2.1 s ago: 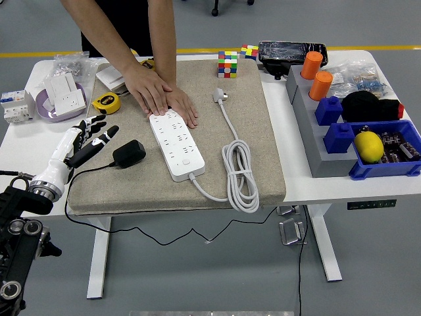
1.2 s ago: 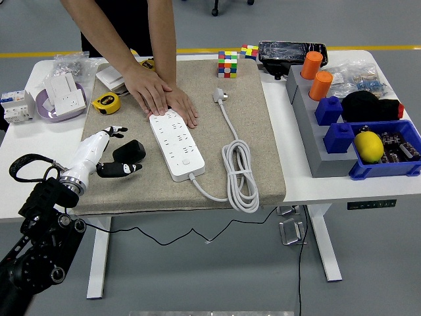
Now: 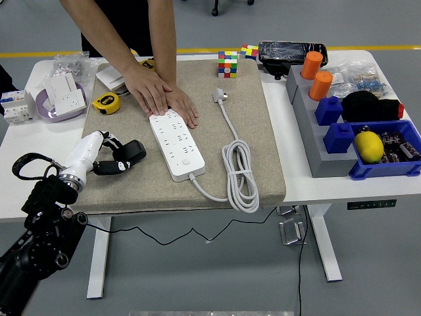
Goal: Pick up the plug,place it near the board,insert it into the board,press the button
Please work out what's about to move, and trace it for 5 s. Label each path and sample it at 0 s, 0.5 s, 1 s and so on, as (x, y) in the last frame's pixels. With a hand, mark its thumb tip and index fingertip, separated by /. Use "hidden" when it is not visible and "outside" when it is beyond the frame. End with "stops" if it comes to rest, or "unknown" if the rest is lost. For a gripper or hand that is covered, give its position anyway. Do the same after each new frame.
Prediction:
black power adapter plug: (130, 153) (129, 146) (147, 132) (157, 131) (157, 139) stops
white and black robot hand: (132, 163)/(123, 149) (132, 157)/(123, 142) (148, 143)/(140, 125) (160, 141)/(152, 123) (160, 149)/(153, 131) (160, 150)/(153, 133) (158, 148)/(151, 131) (157, 149)/(150, 131) stops

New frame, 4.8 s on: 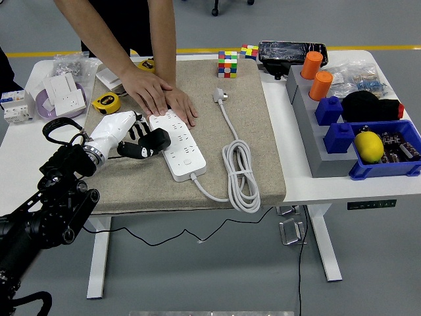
white and black robot hand: (156, 152)/(149, 134) (157, 152)/(150, 134) (157, 154)/(151, 135) (154, 154)/(149, 135) (156, 156)/(151, 136) (157, 157)/(151, 136) (156, 156)/(151, 135) (155, 156)/(151, 133) (156, 156)/(154, 123) (156, 152)/(154, 115) (143, 98)/(130, 81)

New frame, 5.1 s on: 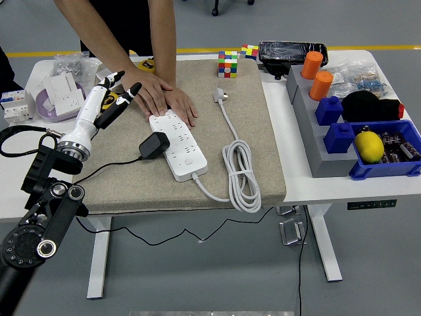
white and black robot hand: (140, 84)/(124, 72) (145, 100)/(138, 99) (160, 124)/(153, 124) (167, 142)/(162, 136) (169, 138)/(162, 135) (176, 136)/(162, 132) (191, 137)/(178, 131) (205, 136)/(190, 123) (207, 123)/(191, 101) (194, 137)/(172, 108) (188, 157)/(165, 129)

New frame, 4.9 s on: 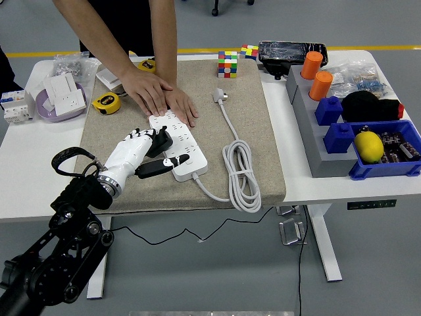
white and black robot hand: (189, 156)/(166, 128) (184, 160)/(160, 133) (192, 163)/(170, 134) (196, 162)/(175, 132) (198, 157)/(178, 128) (195, 154)/(174, 124) (189, 163)/(168, 135) (195, 165)/(174, 137) (200, 167)/(181, 138) (206, 162)/(187, 132) (218, 151)/(199, 113)

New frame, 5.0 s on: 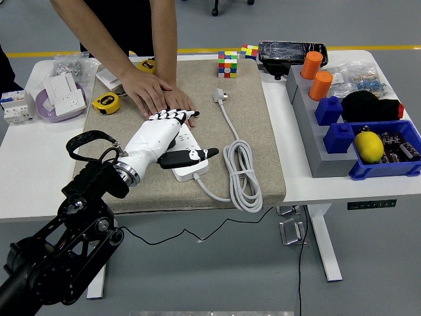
white and black robot hand: (218, 151)/(199, 113) (211, 166)/(212, 126) (197, 183)/(208, 157) (187, 182)/(198, 160) (184, 181)/(194, 158) (182, 183)/(192, 160) (182, 186)/(192, 162) (180, 187)/(191, 163) (178, 137)/(183, 107) (144, 95)/(124, 60) (41, 59)/(31, 35)
human hand on the left: (172, 89)/(166, 111) (172, 89)/(166, 111) (172, 89)/(166, 111) (172, 89)/(166, 111) (172, 89)/(166, 111) (172, 89)/(166, 111) (172, 89)/(166, 111) (172, 89)/(166, 111) (156, 72)/(155, 85) (167, 120)/(178, 145) (169, 127)/(178, 144)

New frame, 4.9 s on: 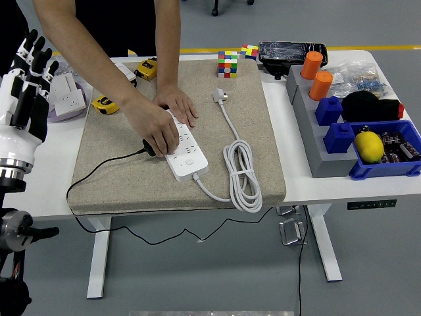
white and black robot hand: (49, 51)/(35, 31) (9, 93)/(15, 52) (3, 99)/(10, 67) (50, 90)/(9, 55) (100, 117)/(80, 82) (147, 155)/(155, 123) (169, 179)/(179, 150) (172, 185)/(182, 157) (178, 188)/(187, 160) (181, 190)/(191, 162) (180, 190)/(191, 162)
human hand on the left: (168, 127)/(178, 144) (169, 127)/(178, 144) (169, 127)/(178, 142) (168, 126)/(177, 142) (168, 106)/(177, 123) (165, 91)/(172, 110) (162, 91)/(167, 110) stops

